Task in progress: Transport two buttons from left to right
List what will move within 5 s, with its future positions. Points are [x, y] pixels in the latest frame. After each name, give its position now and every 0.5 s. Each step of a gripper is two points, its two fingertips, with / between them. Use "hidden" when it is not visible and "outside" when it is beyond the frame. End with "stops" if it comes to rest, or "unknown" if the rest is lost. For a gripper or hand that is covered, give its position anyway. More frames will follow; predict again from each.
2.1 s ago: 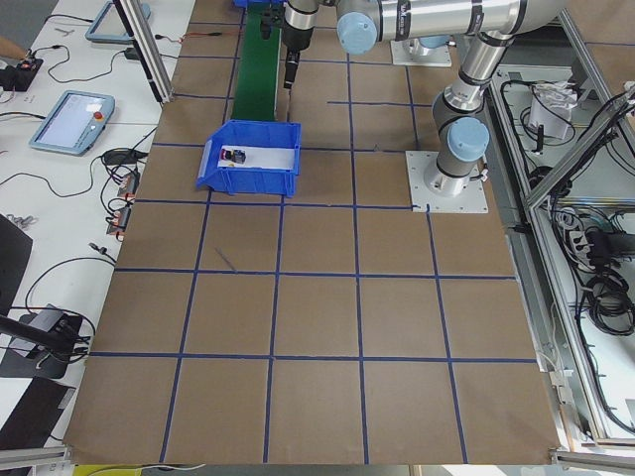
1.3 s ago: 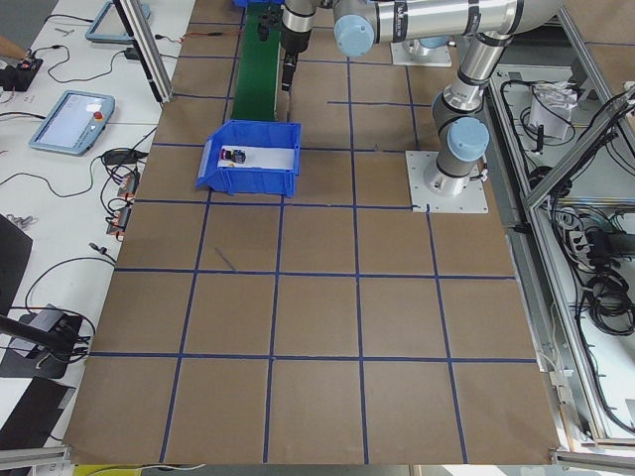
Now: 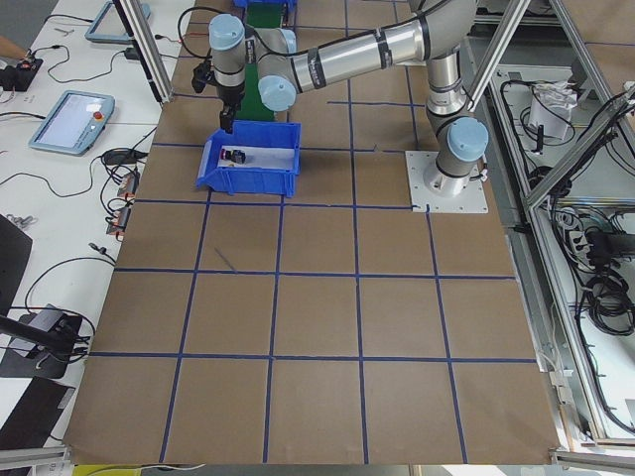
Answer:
red push button: [233, 156] [233, 156] [233, 156] [233, 156] [233, 156] [233, 156] [233, 156] [233, 156] [233, 152] [240, 125] [244, 102]
robot's left gripper: [230, 133]/[237, 111] [225, 148]/[233, 127] [228, 156]/[235, 135] [231, 159]/[238, 139] [236, 161]/[242, 142] [238, 163]/[244, 145] [239, 163]/[244, 145] [240, 161]/[244, 148] [240, 158]/[242, 150] [243, 131]/[246, 123] [259, 100]/[261, 91]

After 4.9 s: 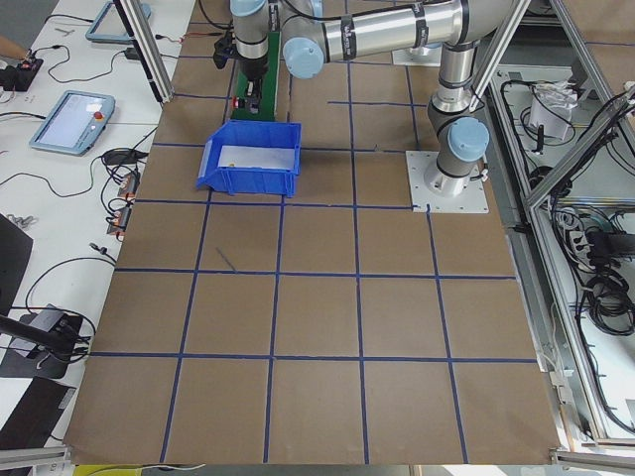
robot's left gripper: [256, 107]/[258, 99] [257, 90]/[258, 82] [248, 98]/[249, 91] [247, 104]/[249, 96] [244, 104]/[247, 92] [238, 118]/[242, 98] [237, 138]/[245, 117] [233, 151]/[247, 133] [232, 159]/[244, 145] [232, 166]/[241, 156] [231, 169]/[240, 159]

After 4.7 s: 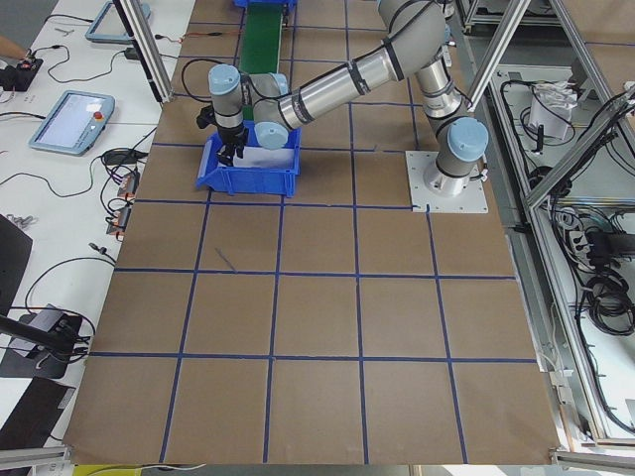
robot's right gripper: outside outside outside outside outside [295, 3]/outside [280, 27]/[279, 14] [271, 49]/[269, 36] [269, 62]/[267, 49] [266, 68]/[265, 55] [265, 72]/[264, 59]

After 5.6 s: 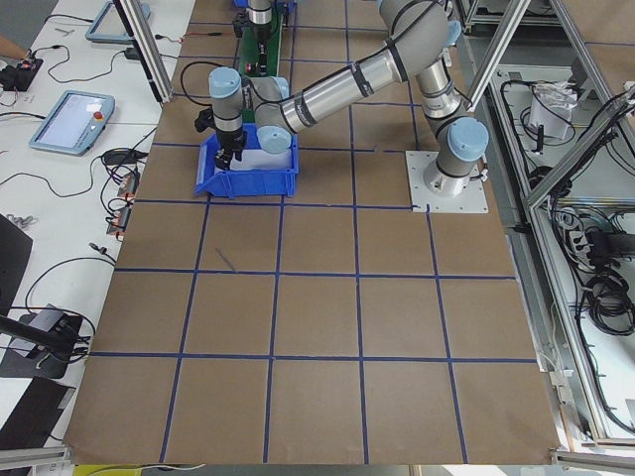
red push button: [256, 68] [254, 39] [252, 12] hidden hidden hidden hidden hidden hidden hidden hidden
robot's left gripper: [228, 173]/[238, 161] [228, 172]/[239, 159] [227, 173]/[237, 161] [225, 176]/[236, 164] [226, 177]/[236, 165] [226, 177]/[235, 167] [225, 170]/[232, 163] [223, 153]/[230, 146] [224, 146]/[232, 139] stops
robot's right gripper: [264, 73]/[264, 66] [259, 60]/[257, 55] [261, 13]/[259, 8] outside outside outside outside outside stops

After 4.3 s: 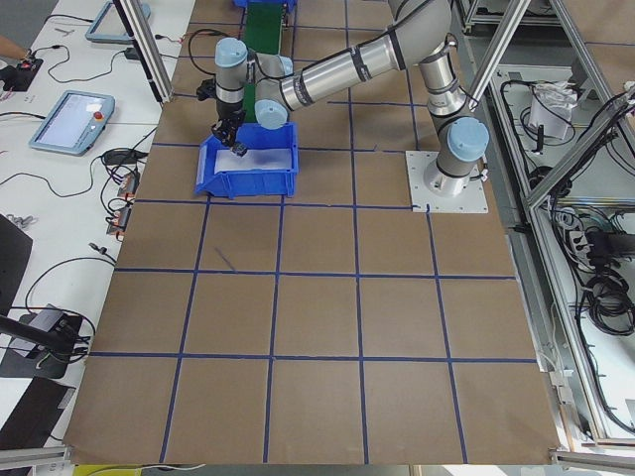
yellow push button: [235, 146] [235, 145] [235, 144] [236, 138] [236, 131] [241, 123] [246, 115] [252, 106] stops
robot's left gripper: [225, 145]/[232, 139] [225, 145]/[233, 138] [226, 143]/[233, 137] [225, 143]/[233, 136] [224, 133]/[232, 127] [230, 111]/[238, 105] [238, 97]/[246, 92] [245, 101]/[253, 97] [239, 98]/[254, 92] [234, 87]/[251, 76] [266, 81]/[280, 65]
robot's right gripper: outside outside outside outside outside outside outside outside outside outside [282, 13]/[280, 2]

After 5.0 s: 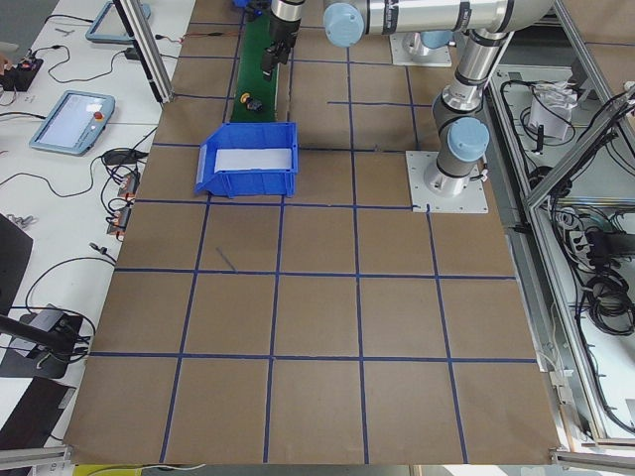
yellow push button: [252, 102] [252, 100] [252, 97] [252, 95] [253, 93] [253, 90] [253, 88] [253, 85] [254, 83] stops
robot's left gripper: [267, 81]/[281, 65] [283, 84]/[295, 66] [286, 87]/[297, 69] [286, 86]/[296, 67] [291, 87]/[301, 68] stops
robot's right gripper: [282, 14]/[280, 3] [269, 47]/[263, 35] [267, 55]/[261, 43] [267, 56]/[265, 44] [265, 57]/[269, 46] [264, 59]/[268, 48] [261, 63]/[268, 53] [258, 66]/[267, 57] [256, 68]/[265, 60] [256, 72]/[265, 63] [254, 77]/[263, 68]

